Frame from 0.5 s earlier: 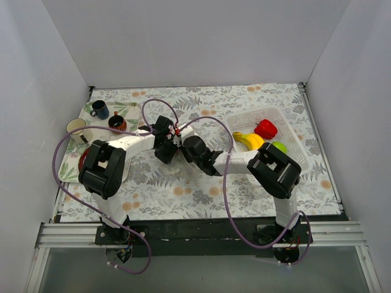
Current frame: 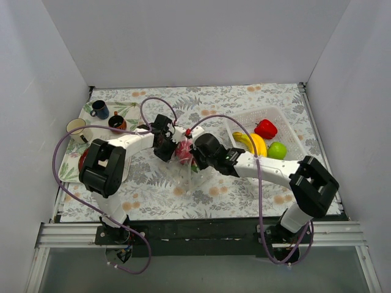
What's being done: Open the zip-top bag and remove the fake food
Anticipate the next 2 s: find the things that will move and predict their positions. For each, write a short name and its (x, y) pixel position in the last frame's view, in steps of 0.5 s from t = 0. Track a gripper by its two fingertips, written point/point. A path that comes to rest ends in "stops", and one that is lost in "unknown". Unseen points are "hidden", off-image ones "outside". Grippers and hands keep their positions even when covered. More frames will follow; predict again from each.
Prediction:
pink toy dragon fruit: (186, 153) (203, 177) (248, 142) (263, 158) (274, 168)
yellow toy bananas: (254, 143) (254, 143) (255, 155) (258, 154) (256, 148)
robot's left gripper: (168, 161)/(168, 162) (167, 156)/(167, 157) (169, 154)/(169, 155) (165, 152)/(176, 159) (161, 140)/(178, 146)
robot's right gripper: (196, 160)/(196, 160) (216, 175)/(216, 175) (259, 141)/(259, 141) (264, 143)/(286, 143) (254, 136)/(277, 135)

